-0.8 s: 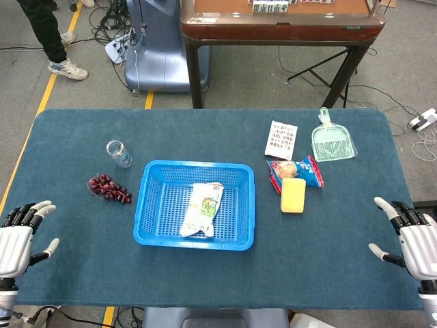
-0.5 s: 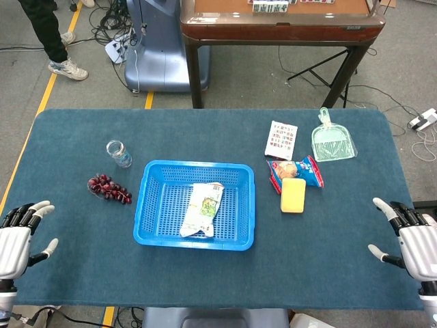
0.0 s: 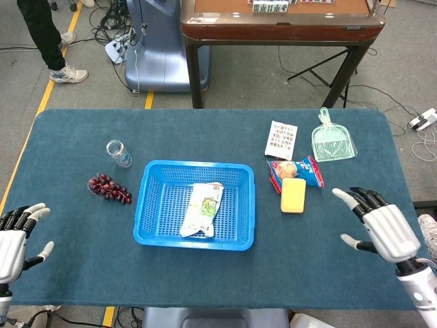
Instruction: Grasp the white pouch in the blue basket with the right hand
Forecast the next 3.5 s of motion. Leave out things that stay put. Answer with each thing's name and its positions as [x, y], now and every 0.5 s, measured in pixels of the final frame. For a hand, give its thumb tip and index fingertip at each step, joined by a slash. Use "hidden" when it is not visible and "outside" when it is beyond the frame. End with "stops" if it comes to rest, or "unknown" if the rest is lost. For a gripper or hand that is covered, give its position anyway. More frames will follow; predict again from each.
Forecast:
white snack pouch: [202, 210] [202, 210] [202, 210] [202, 210] [202, 209] [206, 206] [222, 184] [253, 165]
left robot hand: [53, 243]/[50, 210] [44, 247]/[40, 215] [33, 249]/[28, 217] [28, 251]/[22, 219] [27, 252]/[20, 221] [25, 253]/[18, 222] [26, 251]/[20, 220] [31, 250]/[26, 219]
right robot hand: [341, 236]/[333, 190] [266, 221]/[233, 191] [223, 217]/[180, 194] [220, 221]/[180, 206] [216, 220]/[180, 206] [213, 216]/[185, 202] [227, 194]/[208, 175] [261, 178]/[241, 151]

